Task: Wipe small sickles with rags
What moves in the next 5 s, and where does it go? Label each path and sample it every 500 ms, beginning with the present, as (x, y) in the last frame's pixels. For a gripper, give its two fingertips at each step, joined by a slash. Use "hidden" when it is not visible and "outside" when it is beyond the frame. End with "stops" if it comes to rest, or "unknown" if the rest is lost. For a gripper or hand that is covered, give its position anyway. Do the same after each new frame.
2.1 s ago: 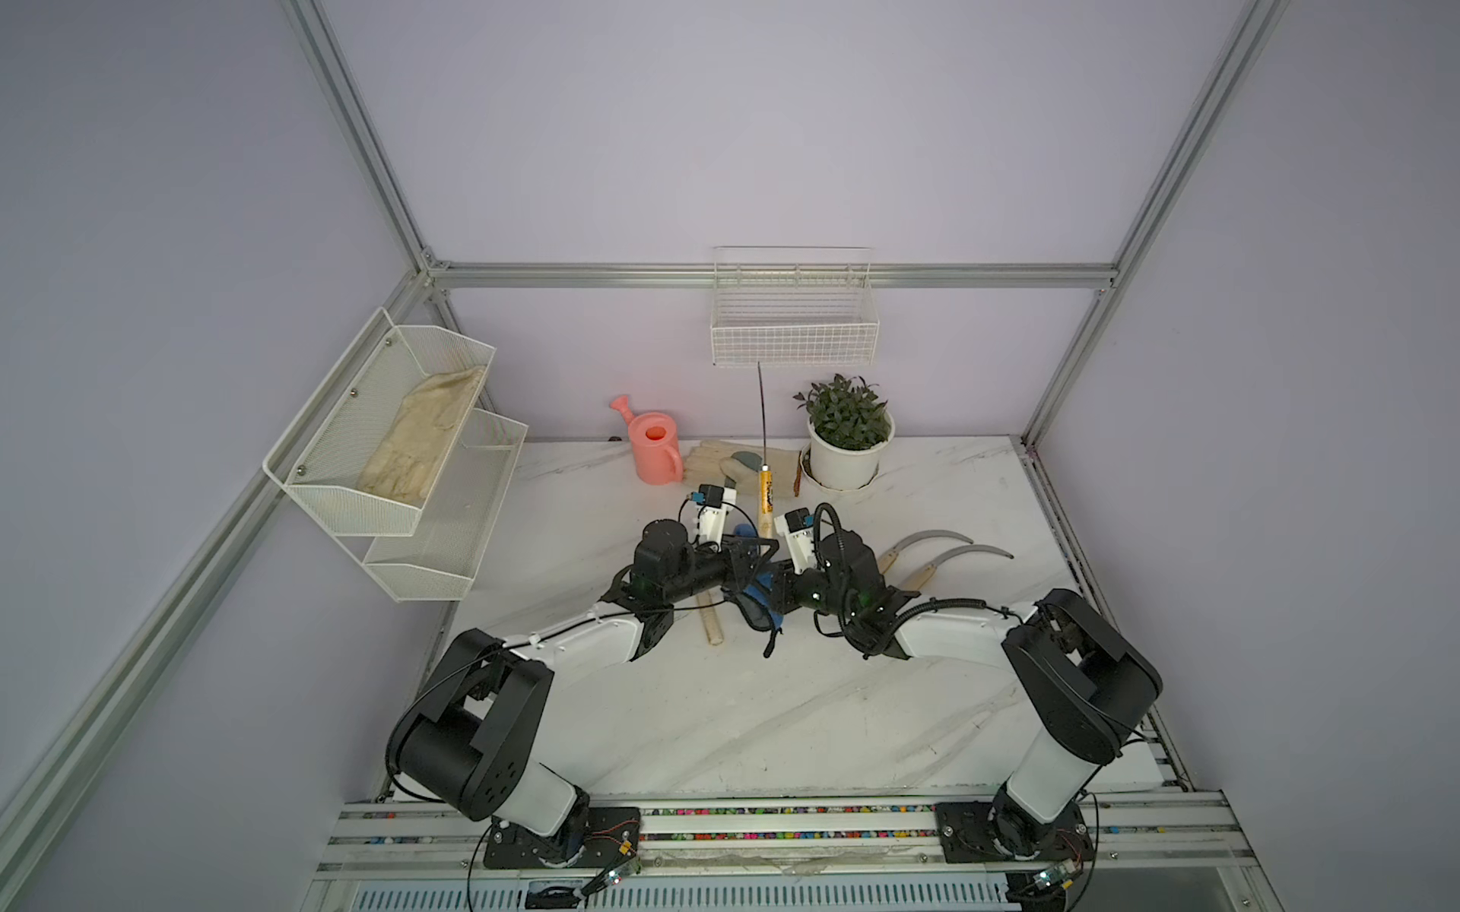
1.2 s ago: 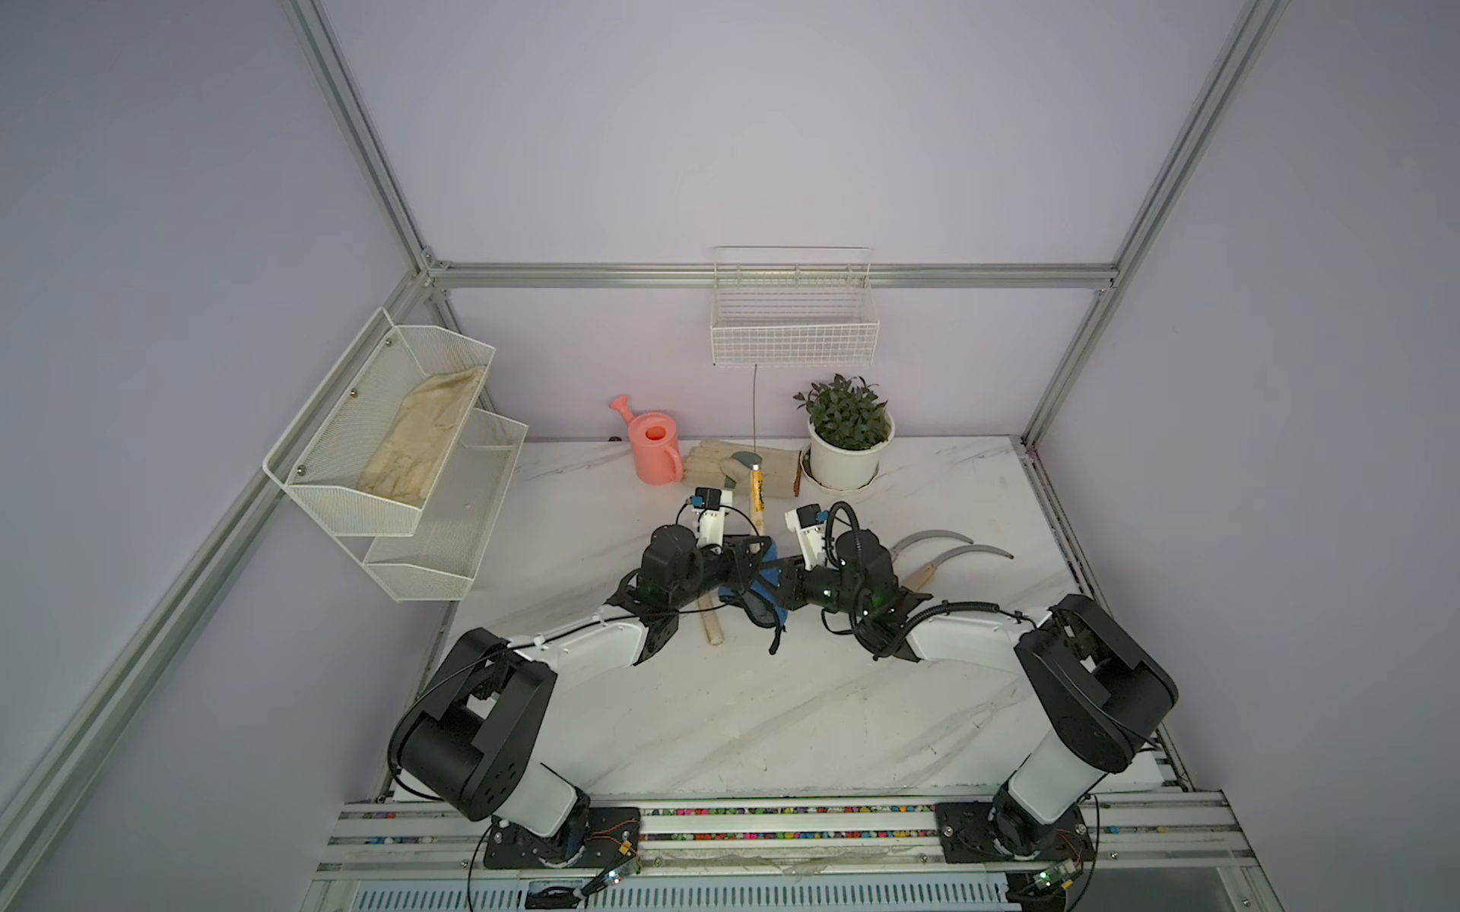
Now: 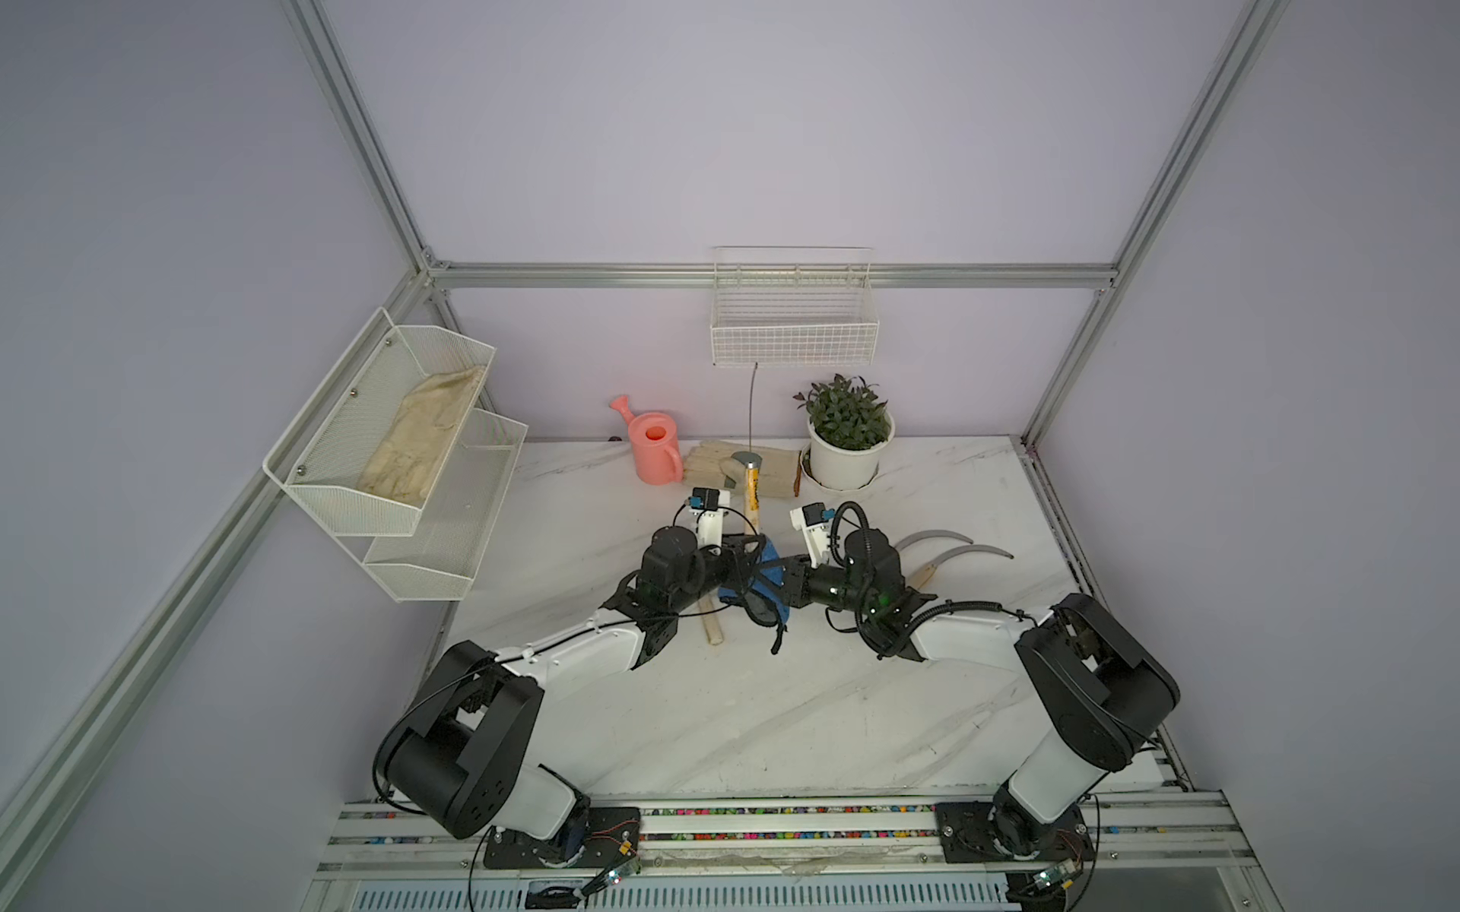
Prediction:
blue rag: (757, 584) (778, 567) (789, 559) (787, 554) (799, 518) (795, 525) (774, 544) (776, 508) (768, 527) (771, 510) (776, 525)
sickle with yellow-labelled handle: (751, 477) (755, 481) (773, 504) (779, 499) (785, 489) (782, 495) (769, 495) (761, 487) (758, 484) (780, 486) (794, 485)
robot's right gripper: (754, 567)/(757, 566) (743, 571)/(747, 570) (783, 547)/(787, 547) (772, 547)/(775, 546) (802, 489)/(805, 489) (787, 523)/(790, 523) (765, 537)/(768, 537) (772, 505)/(776, 505) (753, 532)/(757, 532) (768, 488)/(772, 489) (764, 536)/(766, 537)

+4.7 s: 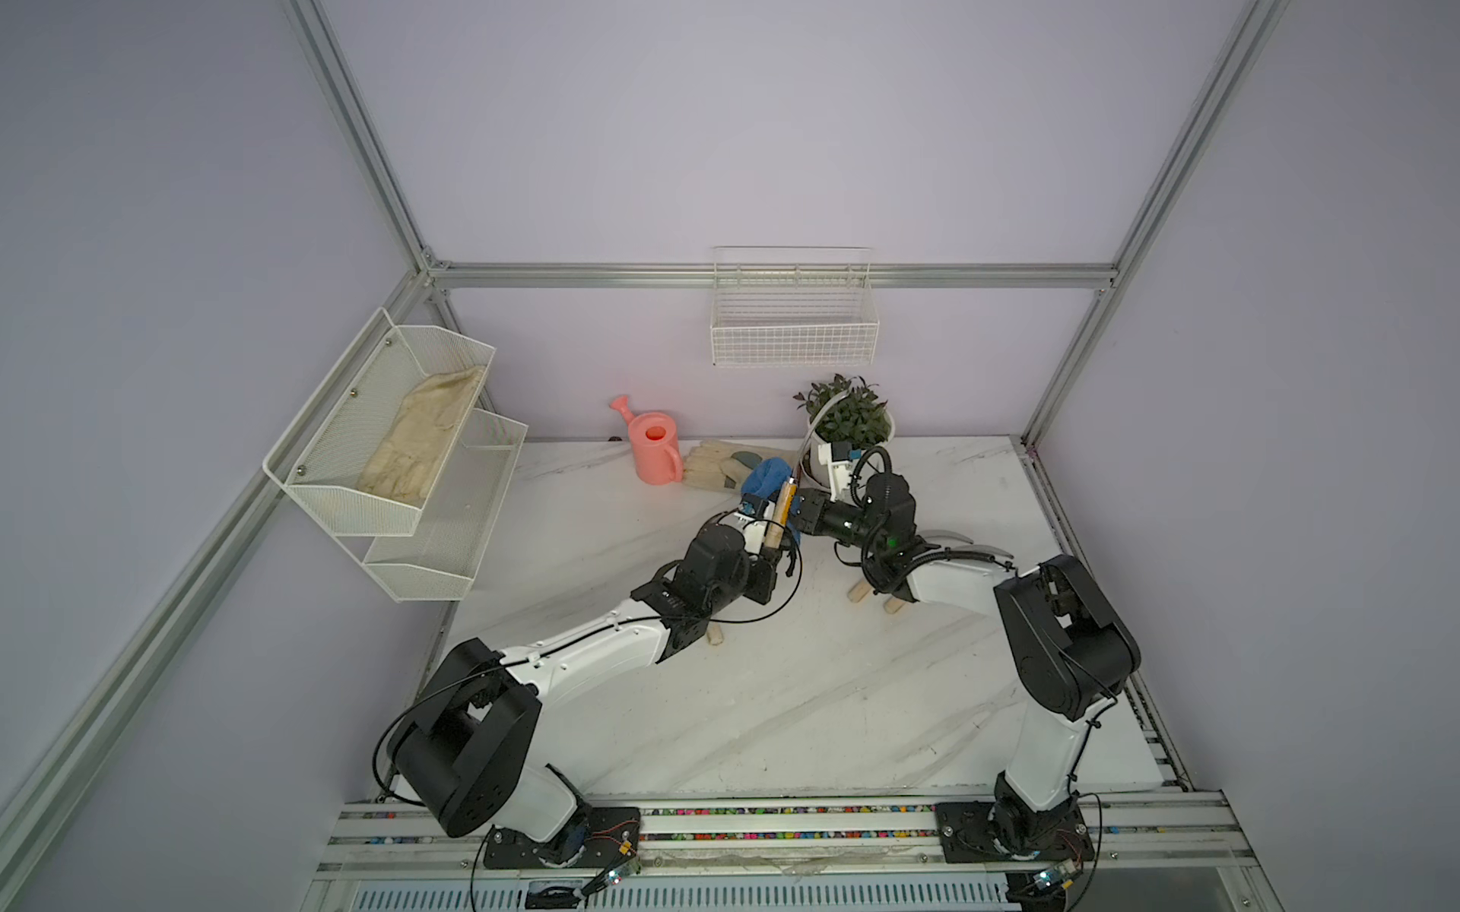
blue rag: (773, 499) (778, 543) (789, 497) (810, 488) (830, 486) (843, 475) (855, 463) (881, 446) (860, 467) (819, 498) (853, 458)
sickle with yellow-labelled handle: (792, 488) (796, 483) (797, 482) (809, 498) (819, 514) (820, 510) (821, 506) stops
robot's left gripper: (769, 548)/(780, 553) (769, 548)/(780, 552) (775, 541)/(786, 546) (781, 561)/(791, 567) (784, 573)/(794, 580) (772, 572)/(782, 578) (775, 566)/(785, 573) (776, 567)/(786, 573) (777, 572)/(787, 578) (777, 568)/(787, 574) (786, 559)/(796, 565)
robot's right gripper: (769, 497)/(772, 497) (762, 528)/(765, 528) (794, 481)/(796, 482) (807, 487)/(809, 487) (825, 484)/(827, 485) (818, 496)/(819, 498) (854, 457)/(854, 459) (887, 435)/(886, 437) (874, 449)/(874, 451) (810, 499)/(811, 500) (857, 444)/(858, 445)

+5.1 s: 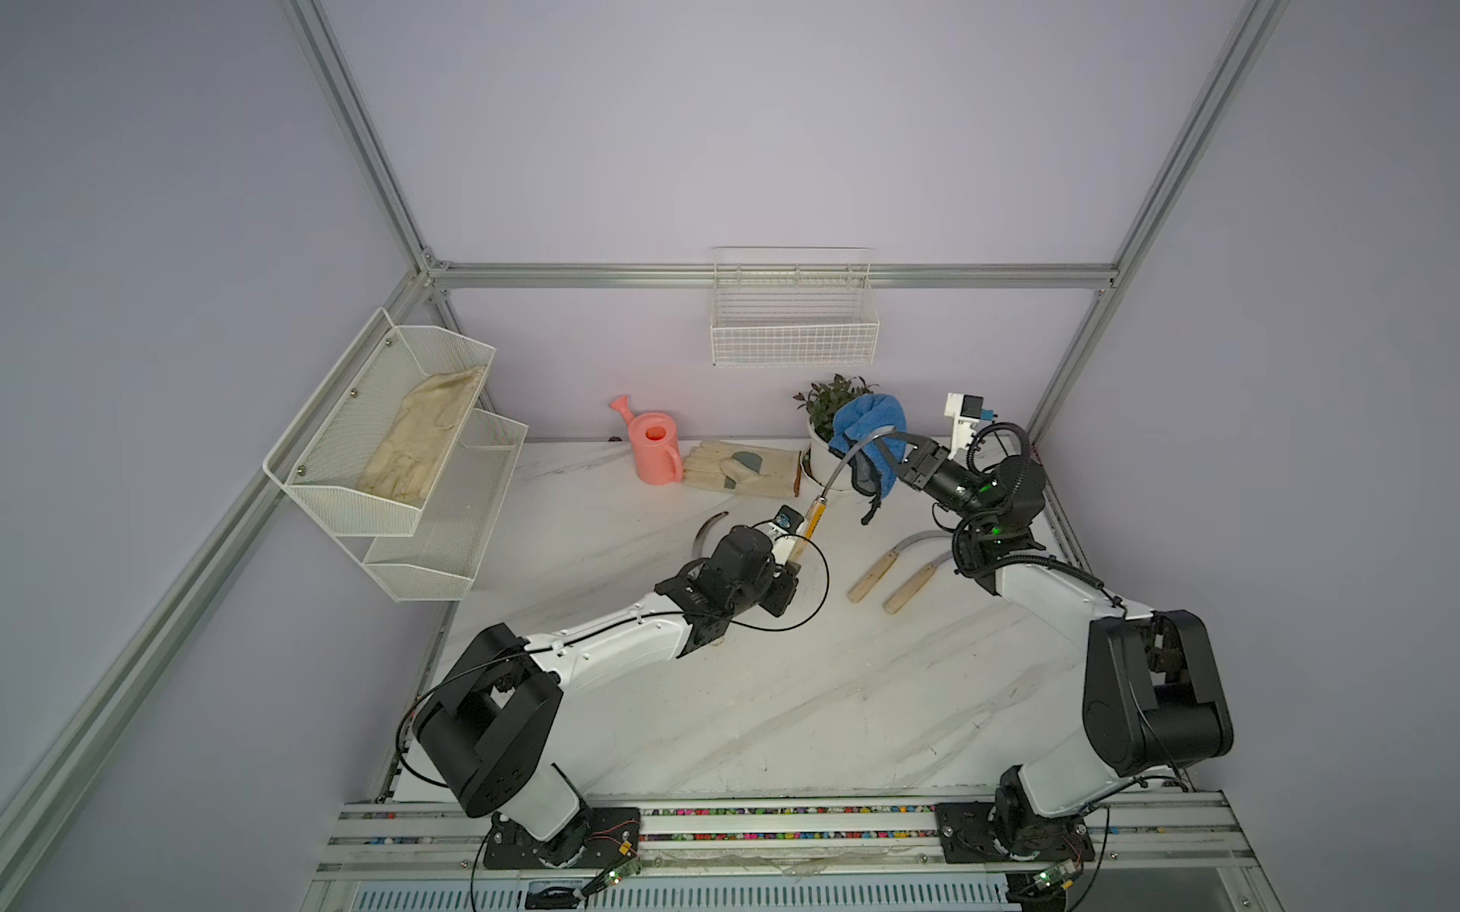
blue rag: (869, 440) (897, 429) (860, 461) (835, 505) (830, 513) (862, 477) (894, 445) (928, 481) (963, 525) (975, 565) (976, 578)
sickle with yellow-labelled handle: (826, 497) (826, 497) (824, 502) (824, 502) (824, 504) (826, 503) (828, 502) (819, 516) (809, 534) (823, 542) (842, 553)
robot's left gripper: (786, 560)/(796, 567) (785, 562)/(795, 569) (782, 568)/(792, 575) (785, 567)/(795, 574) (786, 568)/(796, 575) (789, 565)/(799, 572) (785, 568)/(795, 575) (776, 571)/(786, 577) (760, 607)/(770, 612) (776, 602)/(786, 608) (791, 603)/(799, 610)
robot's right gripper: (872, 433)/(873, 434) (898, 421)/(899, 422) (860, 456)/(860, 458) (838, 491)/(840, 492) (827, 501)/(829, 502) (831, 492)/(833, 493) (896, 435)/(898, 436) (945, 444)/(947, 445) (969, 509)/(973, 511) (978, 551)/(983, 555) (977, 564)/(982, 568)

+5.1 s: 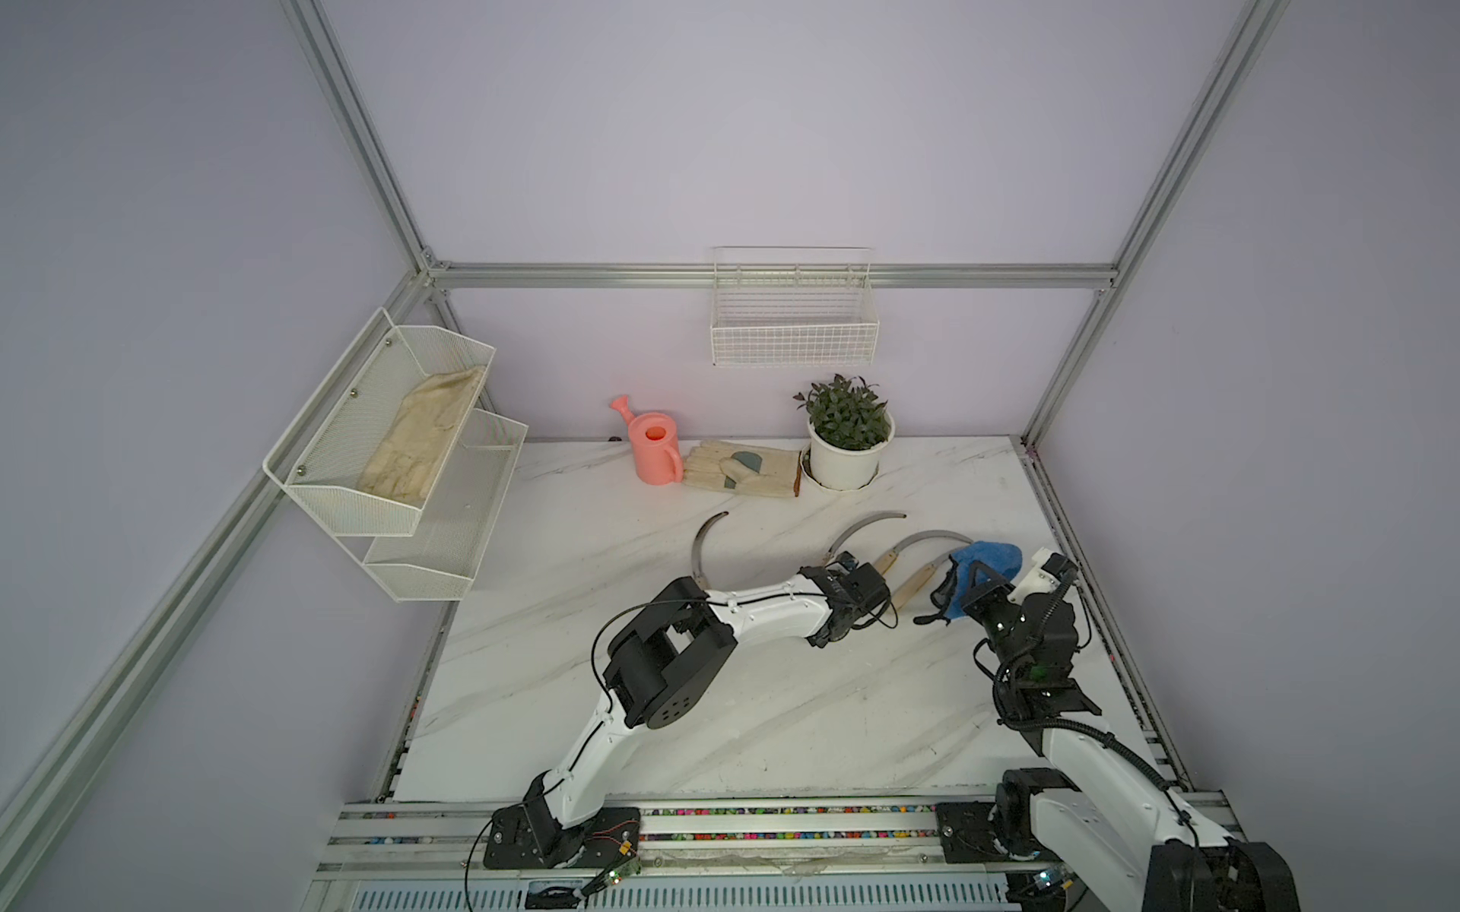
blue rag: (976, 579) (976, 579) (973, 580) (968, 587) (967, 591) (967, 591) (967, 591) (967, 591) (949, 575) (843, 549) (767, 546)
sickle with wooden handle: (705, 584) (705, 584) (705, 584) (705, 584) (705, 584) (705, 584) (704, 584) (703, 584) (703, 585) (742, 568) (761, 560)
robot's left gripper: (790, 603)/(799, 611) (795, 587)/(818, 605) (778, 561)/(803, 570) (710, 616)/(744, 612) (704, 644)/(737, 635) (698, 641)/(726, 631) (698, 634)/(717, 628) (698, 637)/(717, 631) (702, 636)/(714, 633) (723, 621)/(736, 624) (745, 597)/(756, 604)
robot's right gripper: (977, 563)/(982, 567) (977, 562)/(982, 566) (974, 564)/(979, 568) (968, 570)/(973, 574) (966, 575)/(971, 579) (966, 575)/(971, 579) (966, 575)/(971, 579) (966, 575)/(971, 579) (965, 575)/(970, 579) (833, 517)/(838, 516) (753, 541)/(758, 540)

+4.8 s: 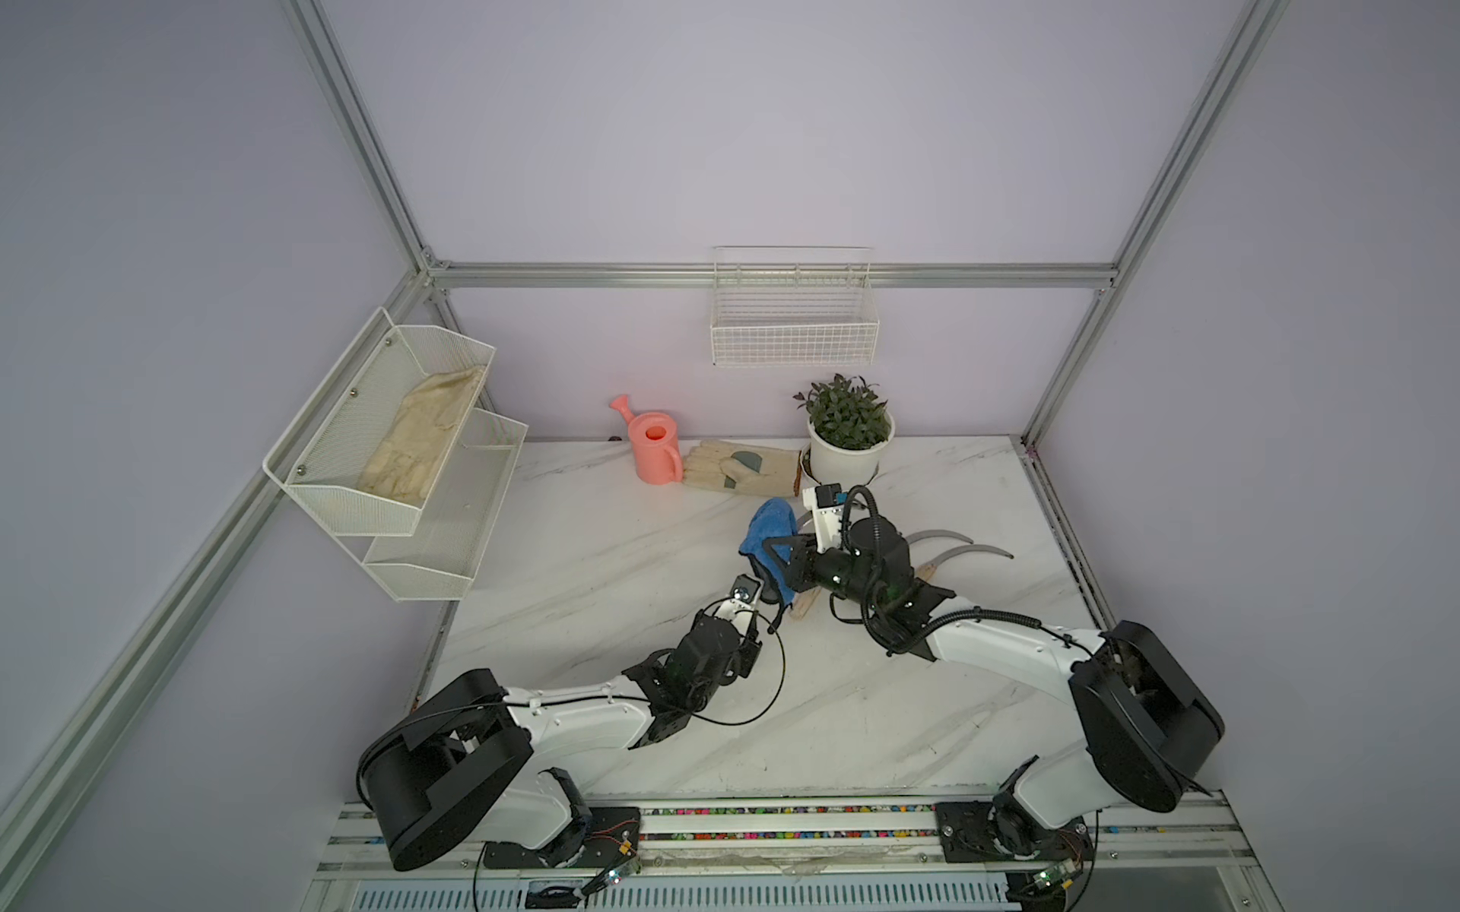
blue rag: (771, 549) (762, 542) (755, 534) (748, 531) (719, 548) (751, 545) (732, 549) (738, 549) (753, 549) (720, 557) (726, 555)
sickle with wooden handle: (766, 561) (754, 560) (742, 559) stops
robot's left gripper: (743, 606)/(754, 612) (739, 578)/(750, 585) (722, 578)/(734, 585) stops
robot's right gripper: (767, 540)/(772, 539) (749, 536)/(754, 535) (749, 527)/(754, 526) (746, 522)/(752, 521) (710, 547)/(715, 546) (751, 540)/(756, 540) (727, 546)/(732, 545) (716, 552)/(721, 551) (745, 545)/(750, 544) (702, 561)/(706, 559) (741, 547)/(746, 546)

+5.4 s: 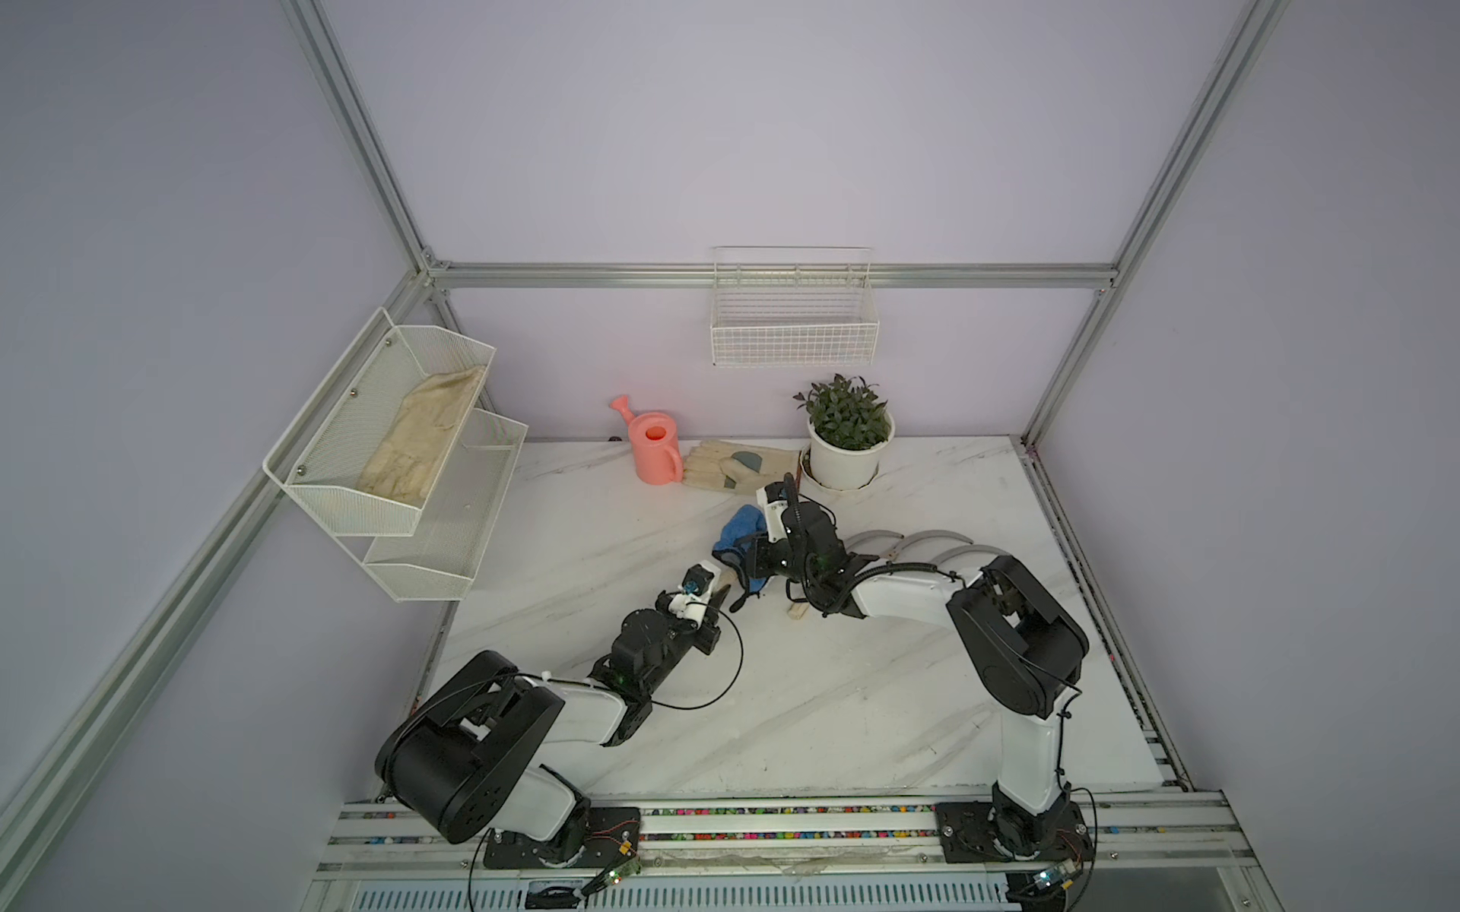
blue rag: (741, 547) (727, 548) (760, 541) (796, 535) (823, 534) (804, 533) (789, 534) (805, 529) (804, 531) (778, 529) (798, 520)
sickle with wooden handle: (735, 559) (733, 556) (739, 554) (751, 551) (764, 553) stops
robot's left gripper: (718, 579)/(728, 586) (712, 575)/(723, 582) (713, 571)/(723, 577) (726, 570)/(736, 579) (742, 577)/(750, 586) stops
robot's right gripper: (734, 545)/(739, 544) (713, 551)/(719, 550) (749, 542)/(754, 541) (825, 514)/(831, 516) (829, 523)/(834, 525) (788, 521)/(793, 521) (774, 525)/(780, 524) (813, 519)/(819, 520) (789, 523)/(794, 523) (761, 526)/(766, 526) (813, 516)/(819, 517)

